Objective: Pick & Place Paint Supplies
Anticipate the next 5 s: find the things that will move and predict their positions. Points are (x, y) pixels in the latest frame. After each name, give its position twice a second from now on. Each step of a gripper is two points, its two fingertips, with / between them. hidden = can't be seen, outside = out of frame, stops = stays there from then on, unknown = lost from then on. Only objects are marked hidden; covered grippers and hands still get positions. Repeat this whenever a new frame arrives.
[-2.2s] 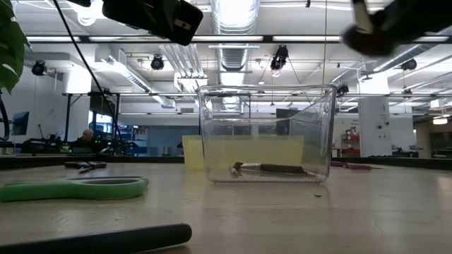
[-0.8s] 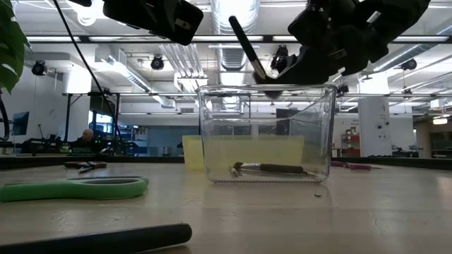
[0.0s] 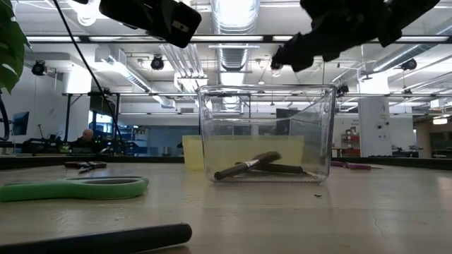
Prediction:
thin black-handled paintbrush: (92, 242) (92, 242) (92, 242) (92, 242) (92, 242) (92, 242) (92, 242) (91, 242) (108, 215) (157, 148) (205, 82)
robot's left gripper: (167, 35)/(150, 27) outside outside outside outside outside outside outside outside outside (144, 12)/(144, 12)
robot's right gripper: (286, 54)/(275, 61) (300, 28)/(285, 38) (307, 23)/(290, 33) (311, 30)/(293, 40) (314, 39)/(297, 50) (317, 46)/(299, 57) (321, 45)/(302, 56) (323, 49)/(304, 59) (323, 49)/(304, 59) (323, 47)/(304, 58) (337, 12)/(314, 26)

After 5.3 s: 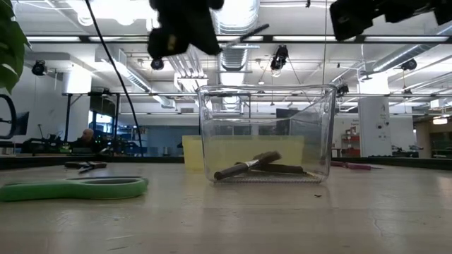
thin black-handled paintbrush: (234, 42) hidden (253, 162) (255, 162) stops
robot's left gripper: (212, 53)/(212, 53) (232, 94)/(232, 94) (231, 101)/(235, 90) (232, 29)/(231, 19) (214, 29)/(217, 19) (195, 28)/(197, 17) (191, 26)/(192, 16) stops
robot's right gripper: outside/(340, 6) outside/(354, 12) (362, 12)/(342, 24) (316, 28)/(319, 38) (326, 72)/(336, 74) (338, 122)/(349, 120) (340, 151)/(353, 151) (338, 156)/(352, 157) (344, 171)/(358, 170) (344, 170)/(352, 169) (339, 149)/(344, 149)

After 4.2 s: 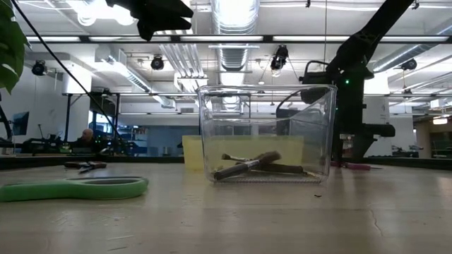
robot's left gripper: (191, 26)/(193, 15) (191, 26)/(193, 15) (190, 29)/(192, 18) (190, 30)/(191, 19) (188, 33)/(189, 23) (187, 37)/(188, 28) (187, 37)/(188, 28) (187, 37)/(188, 28) (187, 36)/(189, 27) stops
robot's right gripper: (342, 169)/(356, 168) (343, 166)/(349, 166) (328, 130)/(328, 130) (327, 129)/(327, 129) (324, 140)/(330, 138) (327, 154)/(331, 152) (327, 157)/(331, 156) (331, 161)/(334, 160) (331, 163)/(333, 162) stops

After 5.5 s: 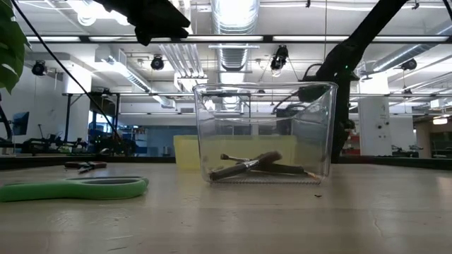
purple-handled scissors: (333, 161) (333, 126) (288, 131) (251, 134) hidden hidden hidden hidden hidden hidden hidden
robot's left gripper: (188, 35)/(189, 25) (188, 35)/(189, 25) (188, 35)/(189, 25) (183, 44)/(184, 35) (183, 44)/(184, 35) (160, 49)/(149, 32) (127, 107)/(108, 94) (99, 115)/(61, 92) (107, 177)/(44, 178) (111, 170)/(57, 173) (115, 179)/(77, 190)
robot's right gripper: (335, 156)/(336, 156) (316, 120)/(317, 121) (254, 111)/(255, 111) (248, 130)/(249, 131) (243, 108)/(245, 110) (244, 12)/(243, 19) outside outside/(254, 2) stops

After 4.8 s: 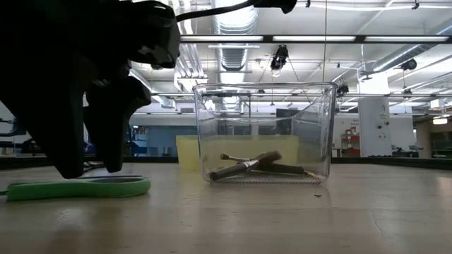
green-handled scissors: (72, 188) (72, 188) (79, 188) (88, 188) (86, 187) (79, 186) (82, 185) (82, 185) (81, 186) (96, 151) (112, 117)
robot's left gripper: (118, 168)/(76, 174) (120, 187)/(97, 197) (111, 195)/(98, 202) (100, 199)/(78, 209) (102, 198)/(84, 207) (97, 172)/(81, 177) (87, 145)/(82, 144) (132, 159)/(117, 162) (137, 192)/(129, 198) (136, 181)/(132, 183) (150, 125)/(148, 126)

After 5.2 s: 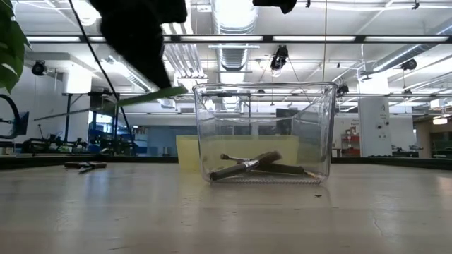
green-handled scissors: (119, 103) (206, 86) (233, 145) hidden hidden hidden hidden hidden hidden hidden hidden
red-and-black scissors: (85, 167) (85, 167) (85, 167) (85, 167) (85, 167) (85, 167) (85, 167) (85, 167) (91, 161) (131, 131) (170, 102)
robot's left gripper: (171, 95)/(171, 95) (226, 70)/(227, 70) (248, 106)/(248, 106) (202, 86)/(203, 86) (123, 105)/(126, 104) (72, 145)/(79, 146) (96, 160)/(104, 159) (100, 160)/(109, 160) (97, 172)/(103, 173) (112, 163)/(114, 163) (171, 107)/(172, 106)
robot's right gripper: outside/(255, 3) outside outside outside outside/(270, 1) (272, 1)/(270, 9) (272, 3)/(269, 11) (273, 20)/(271, 26) (271, 13)/(269, 19) (270, 11)/(268, 17) (272, 6)/(270, 13)

